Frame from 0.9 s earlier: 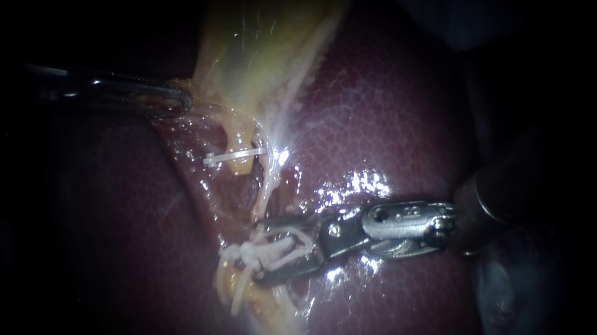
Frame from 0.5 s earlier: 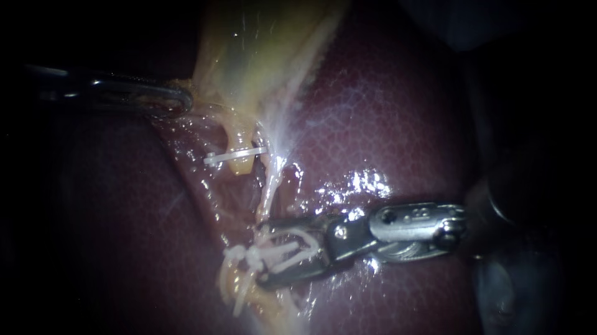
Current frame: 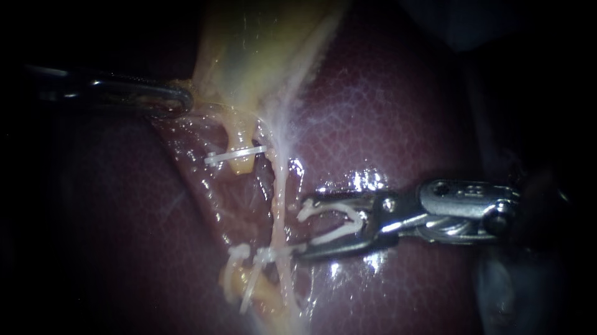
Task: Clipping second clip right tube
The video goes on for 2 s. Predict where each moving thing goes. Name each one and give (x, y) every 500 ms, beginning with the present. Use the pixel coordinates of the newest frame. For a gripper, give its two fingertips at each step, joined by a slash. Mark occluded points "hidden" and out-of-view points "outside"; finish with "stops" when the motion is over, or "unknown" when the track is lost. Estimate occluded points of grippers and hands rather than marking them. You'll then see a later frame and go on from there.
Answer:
white surgical clip: (329, 225) (305, 234) (283, 232) (281, 236) (289, 254)
right gripper: (306, 200)/(291, 254) (281, 220)/(271, 258) (254, 221)/(250, 259) (247, 219)/(246, 252) (248, 227)/(246, 242)

